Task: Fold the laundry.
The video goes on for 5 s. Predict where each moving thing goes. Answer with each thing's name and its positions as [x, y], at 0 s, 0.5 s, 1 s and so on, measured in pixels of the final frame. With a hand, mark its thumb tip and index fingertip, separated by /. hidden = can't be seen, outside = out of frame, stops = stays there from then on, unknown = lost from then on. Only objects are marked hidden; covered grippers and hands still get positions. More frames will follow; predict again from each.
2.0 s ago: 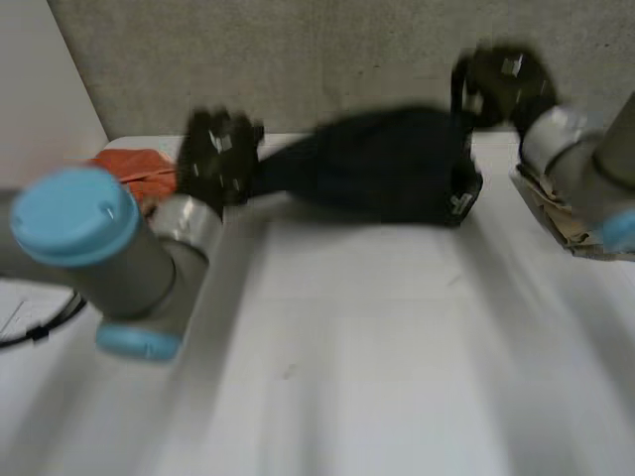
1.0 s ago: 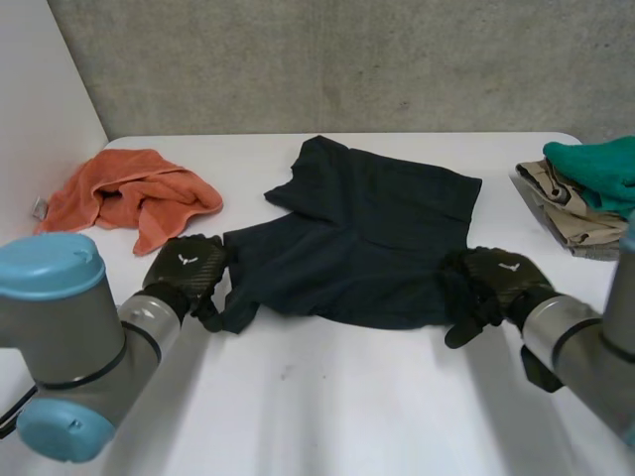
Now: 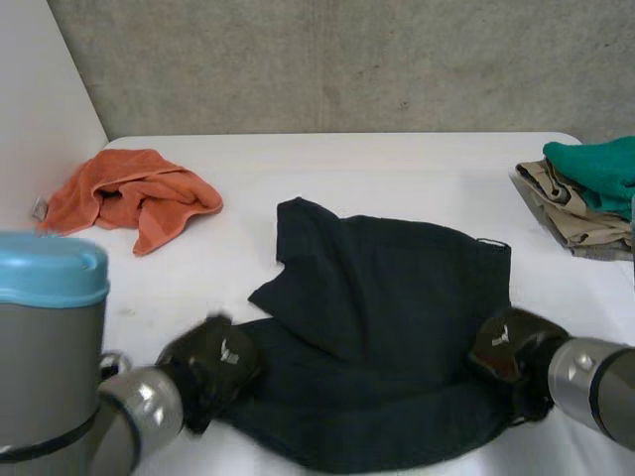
dark shorts: [375, 339] [395, 256] [389, 260] [390, 267] [390, 274] [391, 281] [387, 276] [383, 272] [379, 268] [500, 149] [595, 156]
left robot hand: [233, 397]/[256, 365] [306, 193]/[316, 164] [299, 176]/[325, 81] [326, 191]/[357, 97] [354, 207]/[388, 113] [382, 223]/[419, 129] [380, 240]/[441, 138] [377, 257]/[464, 147] [375, 274]/[486, 157] [370, 255]/[467, 126] [368, 263]/[462, 136]
right robot hand: [486, 382]/[470, 357] [491, 226]/[476, 198] [516, 223]/[482, 174] [505, 228]/[479, 162] [495, 234]/[475, 151] [484, 239]/[471, 140] [454, 260]/[442, 176] [425, 281]/[412, 212] [395, 302]/[382, 248] [491, 124]/[477, 65] outside

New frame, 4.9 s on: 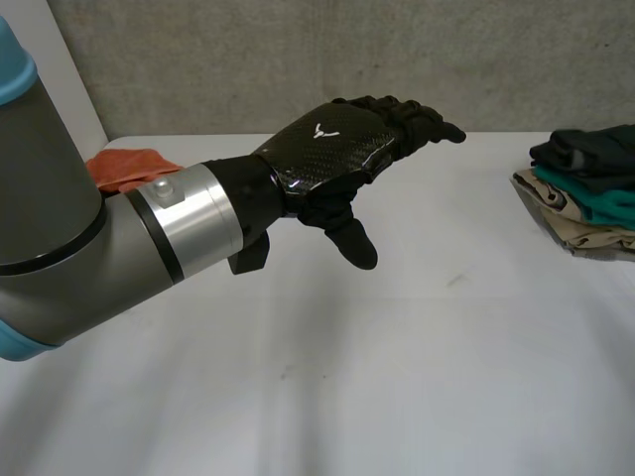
orange towel: [131, 196] [131, 196] [131, 196] [175, 224] [248, 269] [321, 314] [334, 322] [333, 320] [307, 248] [276, 159] [317, 198]
left robot hand: [368, 263]/[462, 137] [367, 262]/[459, 135] [185, 181]/[218, 80] [152, 186]/[165, 96] [219, 248]/[237, 160] [285, 311]/[310, 223] [270, 325]/[284, 252] [235, 327]/[234, 272] [192, 234]/[194, 193] [147, 118]/[157, 89] [156, 171]/[168, 143]
right robot hand: outside outside [495, 159]/[465, 50] [498, 189]/[469, 84] [502, 241]/[474, 142] [507, 292]/[480, 200] [471, 317]/[447, 231] [426, 335]/[404, 255] [430, 269]/[408, 201] [447, 182]/[424, 128] [465, 233]/[448, 167]

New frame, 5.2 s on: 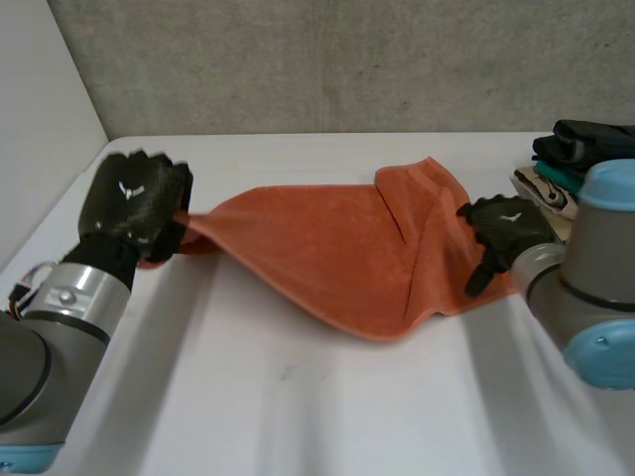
orange towel: [352, 248] [342, 218] [358, 233] [373, 249] [357, 238] [326, 95] [347, 220] [352, 287] [365, 268] [365, 268] [361, 273]
left robot hand: [174, 238]/[186, 206] [206, 124]/[224, 91] [174, 163]/[186, 135] [142, 203]/[149, 179] [134, 167]/[144, 151] outside [146, 238]/[160, 210] [141, 287]/[169, 240] [203, 218]/[225, 149] [193, 246]/[216, 164] [198, 239]/[219, 151]
right robot hand: [472, 291]/[459, 212] [423, 335]/[424, 257] [502, 277]/[494, 217] [581, 219]/[565, 178] [573, 141]/[556, 119] outside [529, 243]/[511, 211] [549, 282]/[525, 250] [513, 212]/[501, 174] [549, 322]/[528, 266] [461, 323]/[427, 263]

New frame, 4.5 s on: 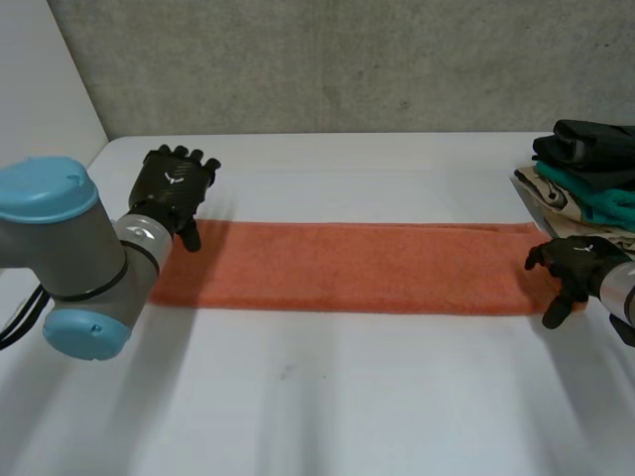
orange towel: [365, 268] [361, 273] [358, 278] [351, 282] [339, 284] [328, 286] [324, 287] [325, 287] [323, 285] [328, 273] [363, 256]
left robot hand: [193, 246]/[216, 164] [198, 239]/[219, 151] [203, 231]/[222, 138] [211, 228]/[229, 131] [226, 229]/[245, 132] [240, 230]/[260, 133] [283, 270]/[300, 184] [293, 297]/[326, 211] [335, 264]/[416, 159] [332, 262]/[414, 158] [325, 243]/[407, 137]
right robot hand: [549, 322]/[528, 266] [461, 323]/[427, 263] [372, 323]/[326, 261] [321, 316]/[269, 248] [326, 298]/[279, 220] [331, 281]/[290, 191] [360, 286]/[337, 202] [365, 323]/[337, 249] [345, 344]/[311, 269] [350, 295]/[333, 241] [393, 270]/[374, 217]

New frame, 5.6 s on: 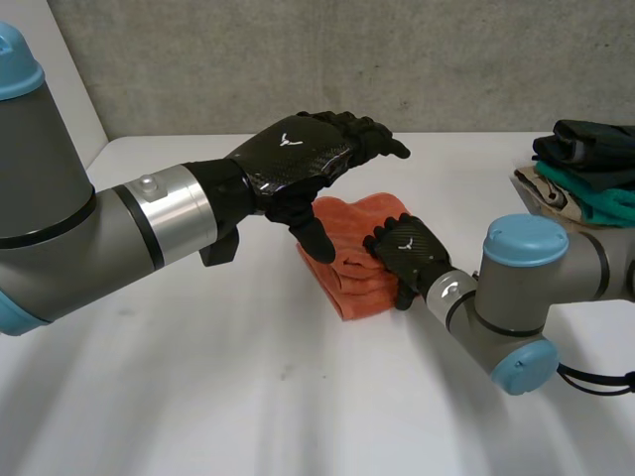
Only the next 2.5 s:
dark shorts: [595, 154] [595, 154] [595, 156] [596, 163] stops
orange towel: [363, 256] [379, 189] [479, 135] [614, 124] [615, 137] [615, 137]
left robot hand: [327, 258]/[408, 154] [326, 255]/[407, 148] [325, 251]/[408, 142] [328, 249]/[413, 138] [272, 213]/[327, 104] [125, 121]/[102, 21]
right robot hand: [401, 304]/[367, 243] [403, 204]/[378, 150] [405, 144]/[385, 94] outside outside [490, 119]/[470, 12]

